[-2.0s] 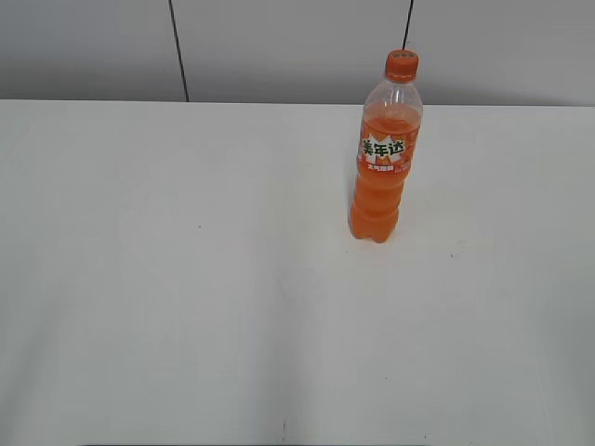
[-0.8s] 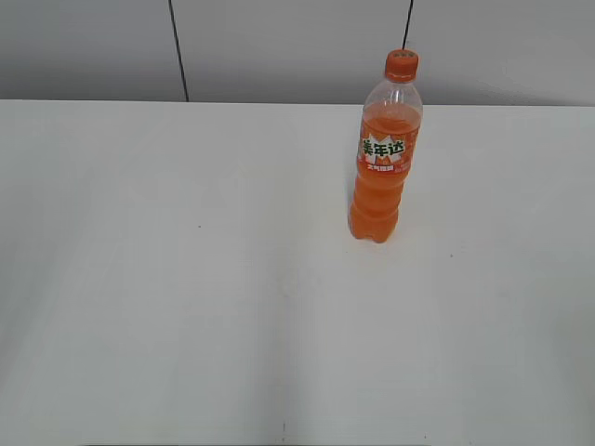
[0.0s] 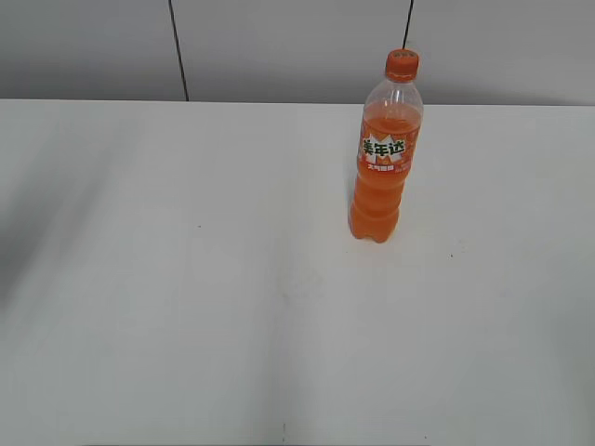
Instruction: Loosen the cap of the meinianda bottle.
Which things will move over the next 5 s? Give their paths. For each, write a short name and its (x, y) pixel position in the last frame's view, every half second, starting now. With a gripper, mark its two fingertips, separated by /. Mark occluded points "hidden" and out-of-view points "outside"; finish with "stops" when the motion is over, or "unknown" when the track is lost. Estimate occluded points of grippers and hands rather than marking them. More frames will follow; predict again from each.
robot's left gripper: outside (43, 19)/(90, 31) (102, 88)/(140, 96) (162, 108)/(192, 122) (249, 159)/(271, 182) (300, 162)/(325, 189) (342, 169)/(368, 195) (367, 173)/(394, 199) (373, 178)/(400, 204) (391, 178)/(418, 203) (394, 175)/(422, 199)

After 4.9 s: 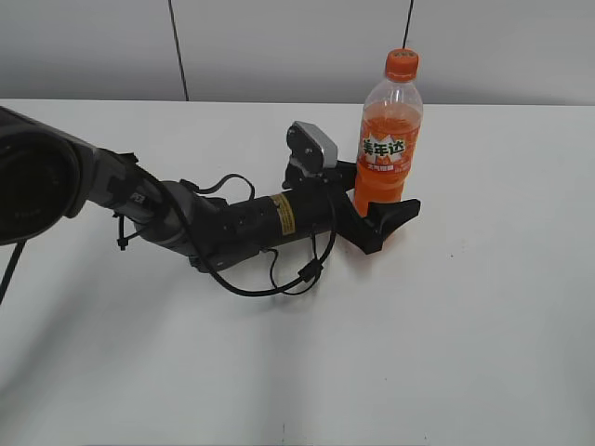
orange soda bottle: (384, 151) (384, 151) (385, 151) (376, 140) (337, 126) (302, 172) (297, 196) (299, 201) stops
orange bottle cap: (402, 64) (402, 64) (402, 65) (392, 53) (351, 32) (319, 78) (314, 103) (308, 108) (299, 112) stops
robot's left gripper: (394, 176)/(422, 200) (396, 163)/(424, 187) (400, 168)/(420, 184) (404, 172)/(419, 194) (350, 130)/(360, 151) (318, 208)/(326, 232) (317, 222)/(326, 246) (320, 225)/(329, 248) stops

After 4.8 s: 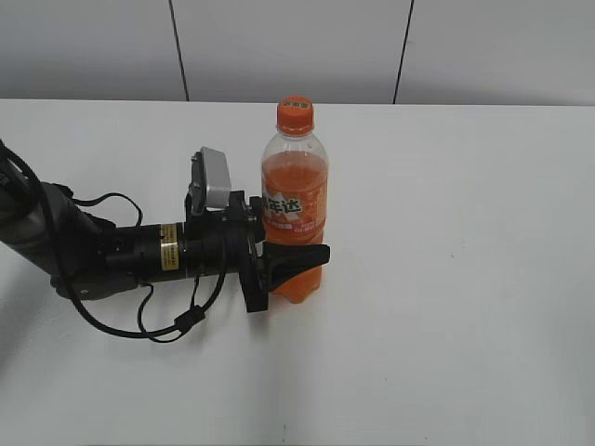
robot's right gripper: outside outside outside (568, 40)/outside (424, 75)/(487, 90) (324, 65)/(388, 83) (264, 77)/(329, 93) (260, 107)/(323, 115) (266, 98)/(323, 99) (266, 110)/(322, 104) (268, 119)/(314, 112)

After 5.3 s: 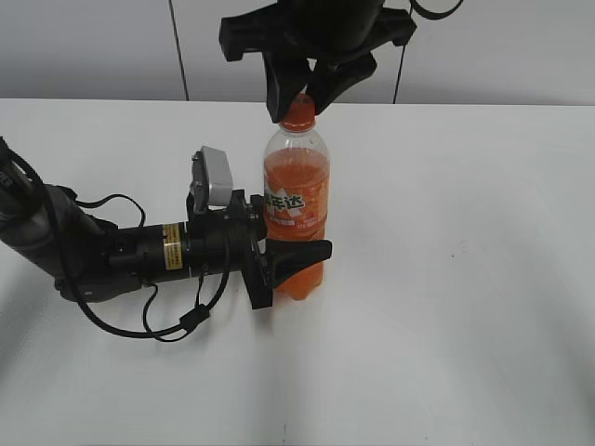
robot's right gripper: (275, 119)/(307, 114) (278, 120)/(305, 113) (281, 125)/(299, 109) (278, 131)/(280, 108) (283, 133)/(276, 109) (285, 133)/(275, 108) (285, 138)/(272, 93) (267, 68)/(310, 45) (269, 67)/(326, 61) (267, 101)/(321, 94) (268, 116)/(320, 106)

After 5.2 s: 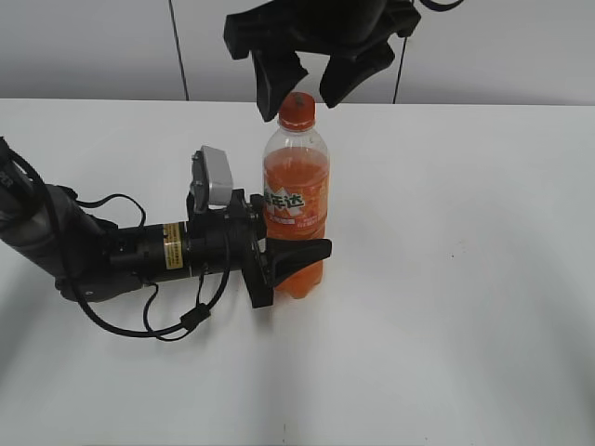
robot's right gripper: (269, 116)/(321, 106) (272, 124)/(317, 114) (283, 123)/(307, 114) (288, 130)/(296, 109) (294, 133)/(285, 108) (299, 132)/(281, 108) (298, 132)/(279, 109) (291, 139)/(267, 101) (273, 99)/(292, 59) (284, 69)/(338, 57) (279, 77)/(340, 66)

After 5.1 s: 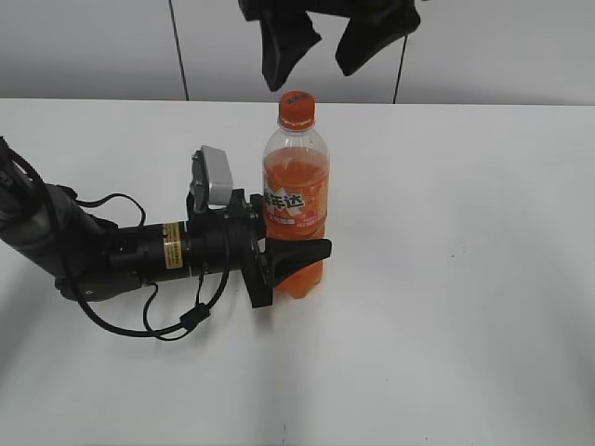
robot's right gripper: (276, 86)/(337, 74) (266, 123)/(323, 109) (275, 124)/(314, 113) (284, 126)/(303, 112) (292, 131)/(293, 108) (298, 131)/(289, 107) (304, 129)/(283, 107) (299, 132)/(277, 108) (286, 135)/(268, 90) (252, 94)/(287, 68) (244, 80)/(296, 73)

